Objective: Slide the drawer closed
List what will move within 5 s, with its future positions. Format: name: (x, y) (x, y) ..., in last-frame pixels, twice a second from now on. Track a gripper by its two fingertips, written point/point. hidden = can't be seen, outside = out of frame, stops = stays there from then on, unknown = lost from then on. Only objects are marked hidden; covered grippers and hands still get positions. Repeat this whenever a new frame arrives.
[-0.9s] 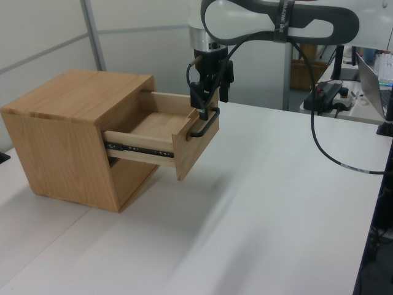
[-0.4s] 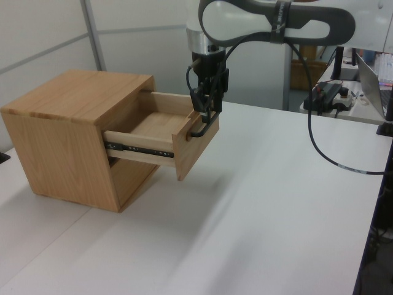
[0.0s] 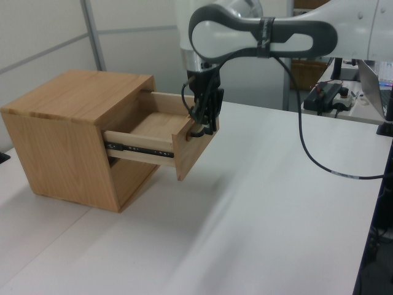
wooden drawer with black handle: (162, 128) (162, 128) (153, 126) (128, 122) (101, 117) stops
gripper: (214, 128)/(209, 132) (199, 137)/(199, 137) (188, 138)/(188, 138) (158, 130)/(158, 130) (125, 126)/(125, 126) (123, 126)/(123, 126) (151, 124)/(151, 124) (195, 120)/(195, 120) (229, 118)/(220, 126) (240, 105)/(222, 121) (222, 98)/(202, 111)

